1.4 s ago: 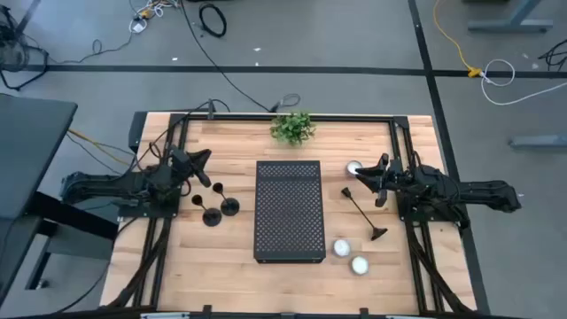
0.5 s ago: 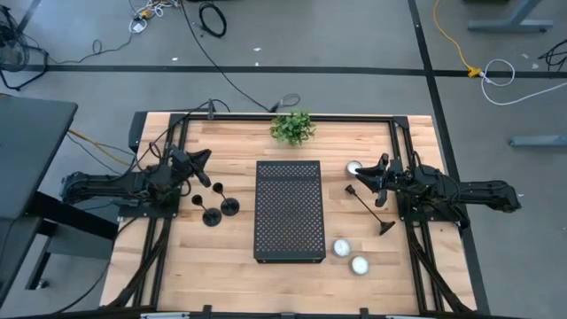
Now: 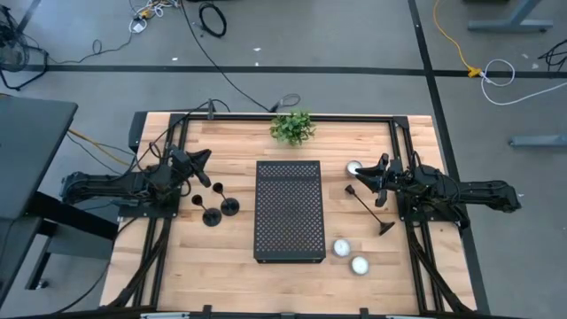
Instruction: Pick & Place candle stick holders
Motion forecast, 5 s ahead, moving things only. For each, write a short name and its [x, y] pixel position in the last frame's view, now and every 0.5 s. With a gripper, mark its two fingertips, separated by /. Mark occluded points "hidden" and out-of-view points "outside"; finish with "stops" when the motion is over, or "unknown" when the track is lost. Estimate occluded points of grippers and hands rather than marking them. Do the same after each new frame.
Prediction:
robot's left gripper: [210, 149]/[211, 151] [210, 149]/[211, 151] [208, 144]/[209, 145] [205, 161]/[205, 161] [209, 174]/[209, 174] [222, 184]/[222, 184] [211, 187]/[211, 187] [201, 193]/[201, 193] [185, 198]/[185, 198] [191, 220]/[192, 221] [199, 206]/[200, 212]

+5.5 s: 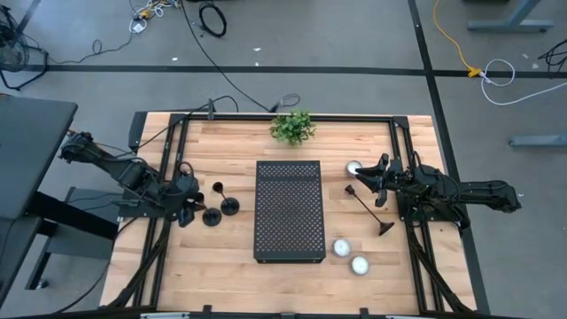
black candlestick holder: [207, 210] [207, 207] [206, 206] [203, 201] [215, 187] [250, 163] [276, 162] [284, 161] stops
robot's left gripper: [205, 199]/[206, 207] [207, 194]/[209, 201] [210, 199]/[210, 200] [202, 191]/[202, 192] [208, 176]/[208, 177] [251, 156]/[252, 157] [282, 154]/[282, 154] [286, 153]/[286, 153] [289, 155]/[289, 155] [289, 154]/[290, 159] [287, 151]/[289, 163]

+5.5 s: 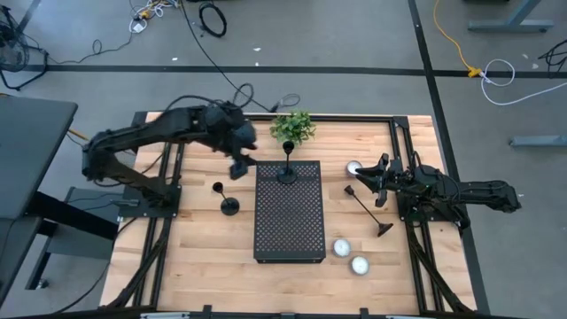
black candlestick holder: [226, 199] [226, 199] [226, 199] [226, 199] [226, 199] [225, 199] [222, 194] [225, 192] [236, 184] [249, 174] [261, 164]
robot's left gripper: [256, 150]/[258, 163] [208, 168]/[214, 180] [203, 185]/[209, 198] [213, 185]/[219, 197] [216, 183]/[224, 194] [222, 187]/[227, 195] [224, 190]/[225, 190] [225, 187]/[226, 188] [233, 177]/[233, 178] [251, 163]/[251, 164] [265, 156]/[265, 156]

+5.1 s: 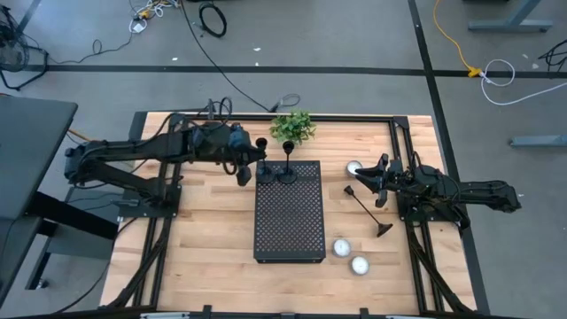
robot's left gripper: [266, 155]/[266, 155] [267, 153]/[267, 154] [270, 152]/[271, 154] [270, 152]/[270, 153] [272, 151]/[273, 155] [270, 148]/[273, 159] [268, 145]/[272, 157] [261, 139]/[264, 151] [252, 134]/[254, 146] [248, 133]/[250, 145] [245, 134]/[247, 146]
robot's right gripper: [355, 175]/[355, 170] [355, 175]/[355, 170] [355, 175]/[355, 170] [355, 175]/[355, 170] [355, 174]/[355, 170] [355, 174]/[355, 170] [355, 187]/[354, 183] [355, 187]/[354, 183] [358, 186]/[356, 183] [356, 204]/[355, 201] [365, 218]/[367, 216]

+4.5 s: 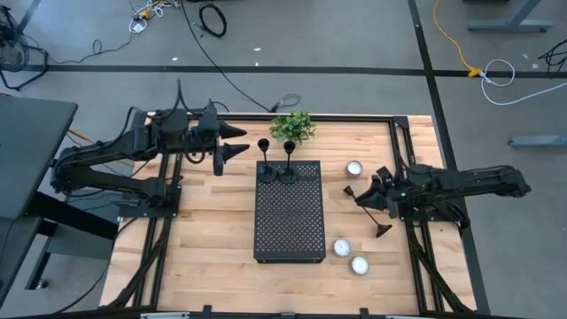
black candlestick holder: [369, 213] [369, 212] [368, 212] [368, 213] [362, 201] [354, 185] [346, 170] [334, 165] [325, 167] [314, 165] [312, 164]
robot's right gripper: [356, 204]/[355, 201] [365, 218]/[367, 216] [365, 210]/[367, 207] [360, 207]/[363, 204] [361, 207]/[362, 206] [360, 197]/[360, 197] [340, 166]/[340, 166] [335, 162]/[335, 162] [324, 162]/[324, 162] [310, 160]/[310, 160] [309, 158]/[309, 158]

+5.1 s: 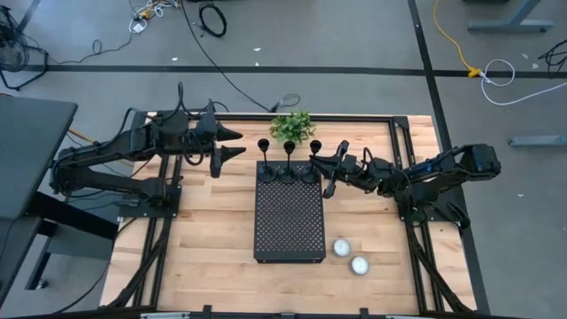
robot's right gripper: [309, 158]/[309, 158] [309, 158]/[309, 158] [307, 160]/[308, 157] [306, 163]/[309, 153] [306, 165]/[311, 151] [320, 158]/[328, 143] [338, 160]/[350, 149] [347, 168]/[363, 157] [347, 173]/[363, 162] [344, 173]/[360, 163] [342, 174]/[358, 163]

